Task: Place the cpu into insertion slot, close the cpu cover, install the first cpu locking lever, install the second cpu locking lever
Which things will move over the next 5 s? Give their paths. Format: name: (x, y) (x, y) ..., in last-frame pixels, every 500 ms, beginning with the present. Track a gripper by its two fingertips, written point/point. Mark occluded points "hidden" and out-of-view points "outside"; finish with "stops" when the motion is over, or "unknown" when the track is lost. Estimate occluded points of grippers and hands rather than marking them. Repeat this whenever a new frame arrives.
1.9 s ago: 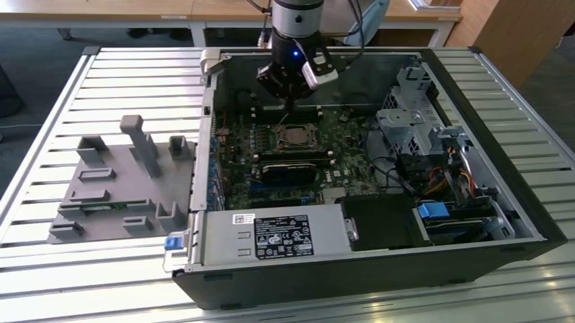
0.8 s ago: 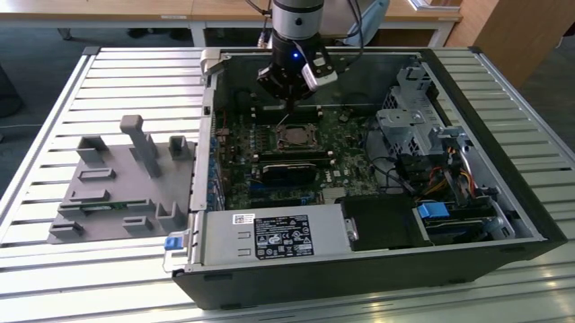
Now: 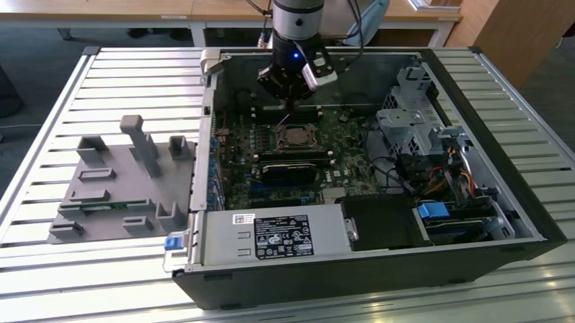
gripper: (289, 116)/(289, 116) (290, 115)/(290, 115) (291, 114)/(291, 114) (293, 115)/(292, 115) (295, 117)/(294, 117) (297, 118)/(296, 118) (298, 119)/(298, 119) stops

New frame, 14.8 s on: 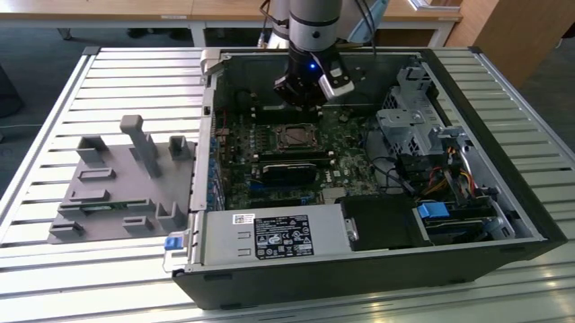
gripper: (303, 123)/(303, 123) (304, 124)/(304, 124) (304, 127)/(304, 127) (305, 128)/(304, 128) (305, 125)/(305, 125) (306, 127)/(305, 127) (307, 131)/(306, 131) (307, 135)/(306, 135) (307, 139)/(307, 139) (308, 143)/(308, 143) (306, 144)/(306, 144)

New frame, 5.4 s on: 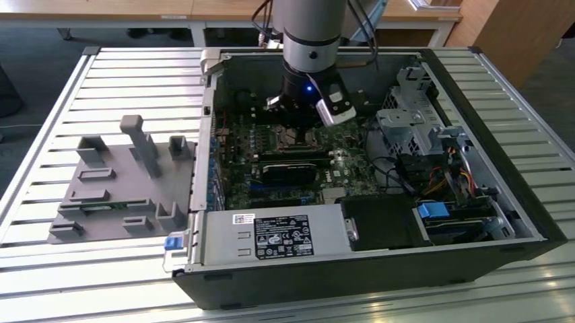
second metal CPU locking lever: (307, 143) (306, 143) (304, 143) (302, 144) (300, 145) (299, 146) stops
gripper: (301, 145)/(300, 145) (296, 146)/(295, 146) (295, 146)/(295, 146) (293, 149)/(293, 149) (291, 149)/(290, 149) (289, 151)/(289, 151) (287, 152)/(286, 152) (286, 152)/(286, 152) stops

